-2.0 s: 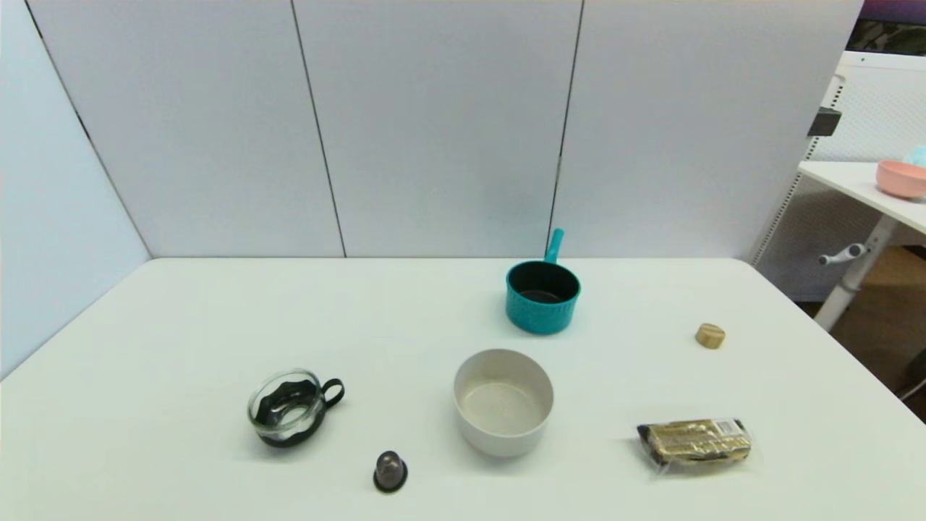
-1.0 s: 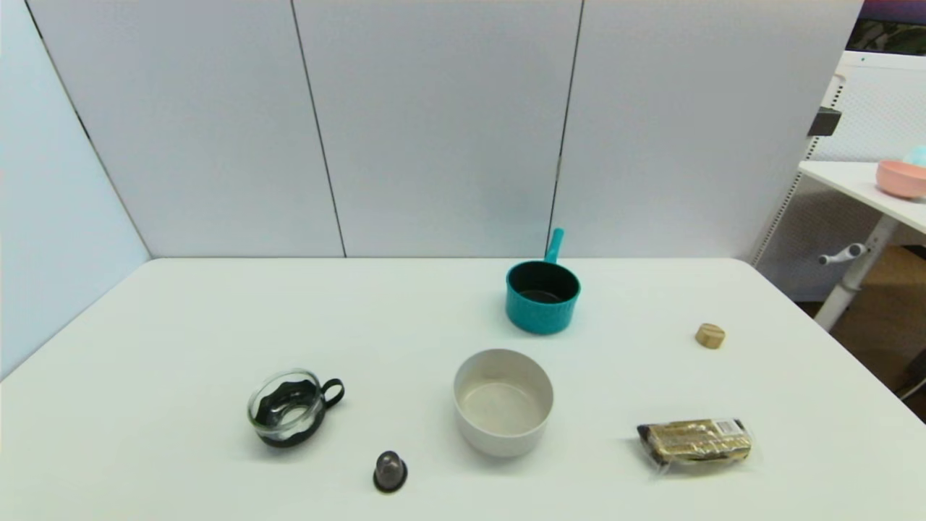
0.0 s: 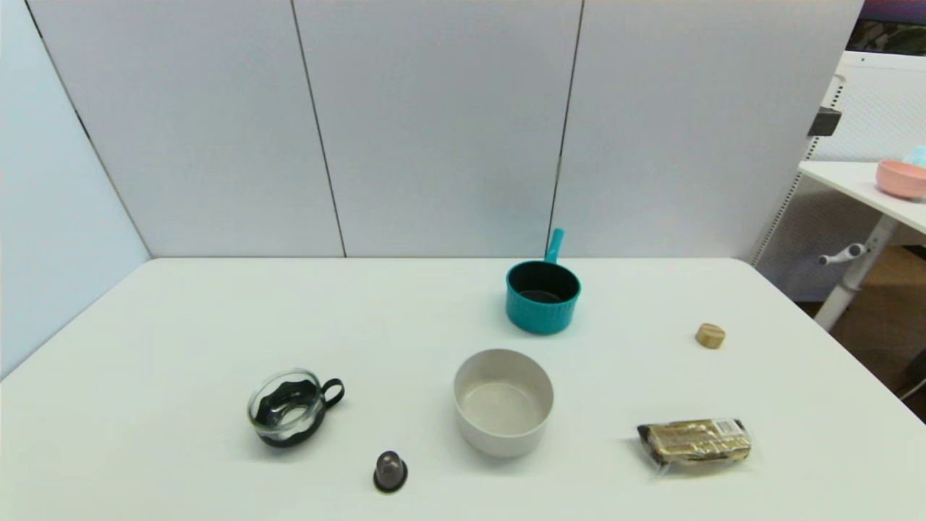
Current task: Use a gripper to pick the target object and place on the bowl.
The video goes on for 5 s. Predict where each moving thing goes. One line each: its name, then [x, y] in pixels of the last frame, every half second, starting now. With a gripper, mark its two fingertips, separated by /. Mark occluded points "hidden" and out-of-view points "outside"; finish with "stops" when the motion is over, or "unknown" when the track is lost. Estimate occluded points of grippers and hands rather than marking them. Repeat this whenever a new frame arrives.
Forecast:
robot's right gripper: outside [812, 155]/[902, 160] [732, 242]/[807, 238] [714, 317]/[783, 315] [691, 333]/[754, 331] [678, 333]/[739, 332] [674, 330]/[733, 330] [676, 335]/[736, 335] [677, 336]/[736, 336] [693, 336]/[720, 336] [699, 337]/[714, 336]

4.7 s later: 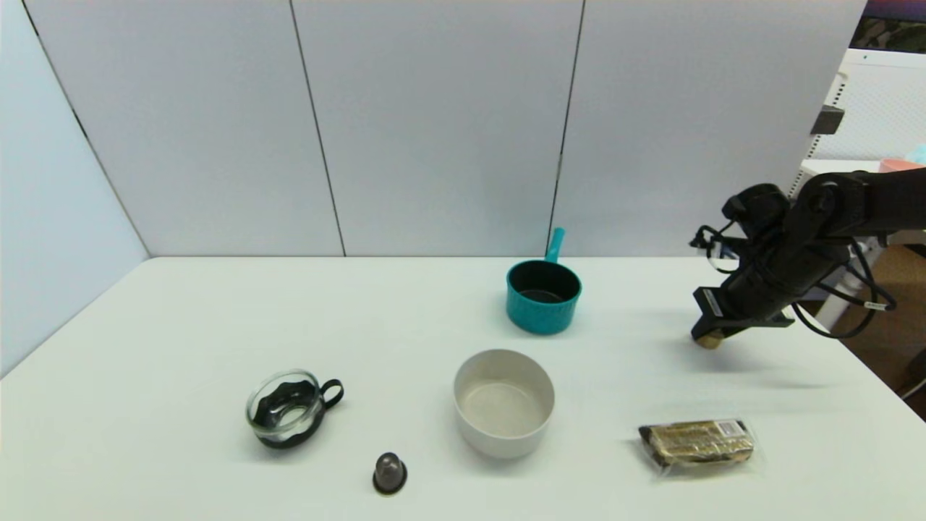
small round wooden piece: [709, 337] [683, 325] [657, 312] [601, 322] [539, 354] [506, 388] [499, 408] stops
robot's right gripper: [699, 337]/[714, 337] [702, 327]/[717, 326] [672, 301]/[688, 299] [586, 326]/[601, 318] [519, 367]/[534, 357] [488, 387]/[506, 372] [478, 376]/[518, 346] [567, 270]/[621, 253] [777, 259]/[846, 251] [925, 434]/outside outside

